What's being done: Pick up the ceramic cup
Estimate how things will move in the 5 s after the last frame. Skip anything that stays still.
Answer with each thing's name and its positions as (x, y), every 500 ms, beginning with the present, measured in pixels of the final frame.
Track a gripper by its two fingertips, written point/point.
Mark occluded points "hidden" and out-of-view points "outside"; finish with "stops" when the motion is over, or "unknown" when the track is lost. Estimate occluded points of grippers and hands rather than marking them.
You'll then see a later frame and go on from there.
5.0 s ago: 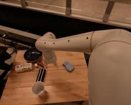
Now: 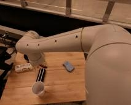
robot's right gripper: (35, 71)/(48, 65) (36, 75)/(49, 68) (37, 77)/(49, 70) (37, 79)/(49, 71) (37, 79)/(49, 71) (37, 79)/(49, 71) (38, 79)/(49, 71) stops

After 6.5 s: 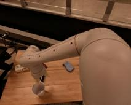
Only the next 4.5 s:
white cup: (38, 89) (38, 89) (38, 89) (38, 89) (37, 86) (36, 84) (35, 82) (34, 80) (33, 79) (32, 78)
robot's right gripper: (38, 85)/(49, 76) (37, 86)/(48, 77) (38, 89)/(49, 80) (39, 87)/(47, 81) (40, 86)/(45, 81) (39, 82)/(43, 79) (38, 79)/(42, 76) (37, 77)/(41, 74) (36, 77)/(40, 73) (35, 76)/(39, 73)

